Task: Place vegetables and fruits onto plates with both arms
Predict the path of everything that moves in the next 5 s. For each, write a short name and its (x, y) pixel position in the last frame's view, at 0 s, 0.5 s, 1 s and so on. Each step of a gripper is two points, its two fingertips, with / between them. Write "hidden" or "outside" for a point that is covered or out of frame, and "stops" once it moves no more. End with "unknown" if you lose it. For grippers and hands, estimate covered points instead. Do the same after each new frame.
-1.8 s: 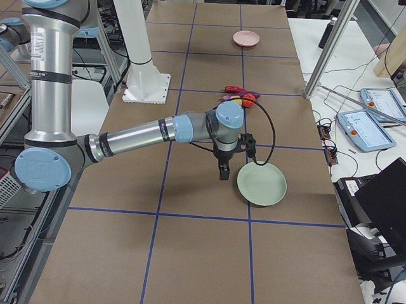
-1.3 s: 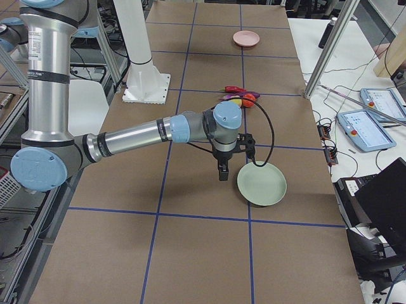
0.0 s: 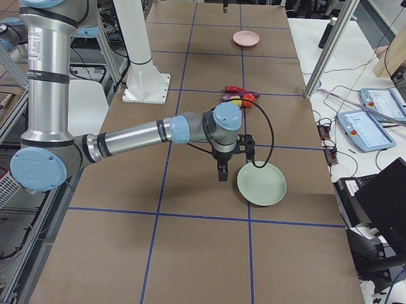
red chili pepper: (234, 89) (234, 89) (234, 89) (234, 89) (234, 89) (234, 89) hidden hidden (245, 45) (245, 43) (245, 40)
robot's left gripper: (225, 10)/(225, 14) (226, 35)/(226, 39) (223, 59)/(222, 65) (226, 75)/(225, 82) (229, 81)/(228, 89) (229, 84)/(228, 92) (228, 88)/(227, 93) (233, 78)/(234, 81) (236, 50)/(237, 52) (237, 41)/(238, 43) (237, 42)/(238, 44)
robot's right gripper: (220, 159)/(222, 179) (221, 158)/(223, 178) (224, 153)/(229, 172) (226, 139)/(229, 158) (227, 131)/(229, 149) (225, 131)/(227, 149) (227, 123)/(227, 140) (228, 104)/(227, 119) (228, 90)/(224, 102) (233, 94)/(228, 106) (235, 96)/(230, 108)

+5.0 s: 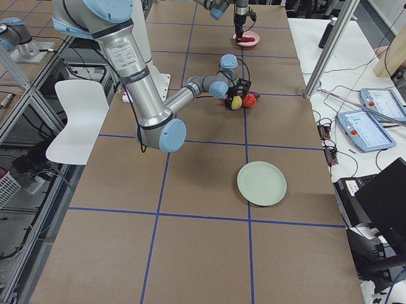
red chili pepper: (245, 40) (245, 40) (245, 40) (245, 40) (245, 40) (246, 36) (248, 30) (250, 31) (249, 35) stops
yellow peach: (235, 102) (235, 102) (235, 102) (235, 102) (235, 102) (240, 103) (247, 104) (256, 113) (267, 146) (268, 175) (262, 194)
red pomegranate: (249, 100) (249, 100) (249, 100) (249, 100) (249, 100) (253, 102) (258, 104) hidden (258, 105) stops
robot's left gripper: (237, 42)/(238, 44) (237, 42)/(238, 44) (237, 42)/(238, 44) (237, 42)/(238, 44) (237, 42)/(238, 44) (238, 40)/(239, 42) (242, 30)/(242, 32) (244, 32)/(244, 34) (248, 33)/(250, 38) (247, 50)/(250, 56) (239, 71)/(242, 78)
robot's right gripper: (235, 96)/(230, 108) (236, 94)/(232, 106) (237, 93)/(232, 105) (236, 94)/(231, 106) (236, 95)/(231, 106) (237, 96)/(232, 106) (246, 95)/(241, 106) (257, 110)/(253, 121) (270, 141)/(267, 154) (269, 173)/(268, 186) (263, 181)/(262, 197)

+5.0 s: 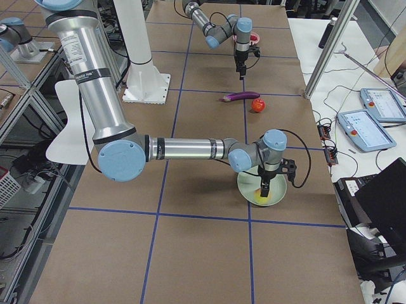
purple eggplant: (241, 96) (241, 96) (241, 96) (241, 96) (242, 88) (244, 75) (246, 62) (247, 57) stops
robot's left gripper: (238, 72)/(241, 79) (234, 84)/(237, 93) (232, 90)/(236, 99) (232, 93)/(234, 101) (231, 97)/(232, 100) (241, 80)/(243, 82) (239, 61)/(240, 63) stops
robot's right gripper: (263, 179)/(262, 196) (264, 151)/(264, 168) (261, 126)/(259, 141) (257, 119)/(255, 133) (257, 114)/(255, 128) (261, 104)/(258, 118) (260, 95)/(255, 107) stops

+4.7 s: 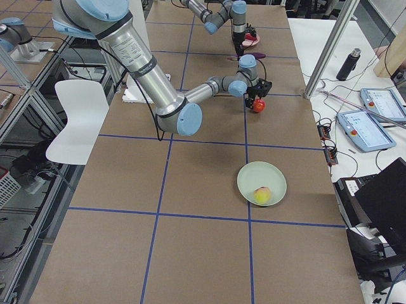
purple eggplant: (247, 56) (248, 56) (248, 55) (249, 54) (246, 44) (244, 39) stops
red pomegranate: (258, 105) (259, 104) (260, 103) (261, 103) (268, 108) (269, 122) (268, 142) (266, 162) (259, 170) (252, 175) (250, 173)
robot's left gripper: (238, 59)/(240, 61) (238, 59)/(240, 61) (238, 59)/(239, 62) (240, 57)/(241, 59) (237, 44)/(238, 47) (234, 41)/(235, 43) (234, 36)/(237, 42) (239, 29)/(242, 35) (240, 25)/(244, 31) stops
robot's right gripper: (259, 97)/(252, 108) (260, 98)/(253, 109) (260, 99)/(253, 109) (262, 97)/(257, 106) (270, 100)/(264, 110) (274, 114)/(268, 125) (276, 130)/(271, 143) (267, 155)/(262, 167) (261, 168)/(256, 183) (261, 159)/(257, 176) (261, 149)/(259, 166)

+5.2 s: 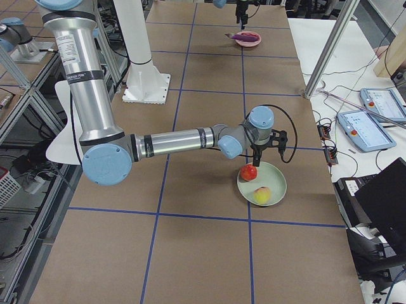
robot's left gripper: (238, 25)/(243, 30) (238, 25)/(242, 30) (238, 25)/(242, 30) (239, 24)/(241, 30) (240, 20)/(240, 25) (241, 13)/(239, 19) (236, 8)/(235, 13) (229, 5)/(229, 9) (225, 2)/(224, 6) stops
robot's right gripper: (259, 145)/(256, 163) (255, 140)/(253, 158) (255, 140)/(253, 159) (254, 144)/(253, 162) (251, 150)/(252, 169) (248, 160)/(252, 179) (244, 163)/(249, 183) (241, 161)/(244, 181) (236, 164)/(240, 184) (233, 167)/(237, 187) (232, 168)/(236, 188)

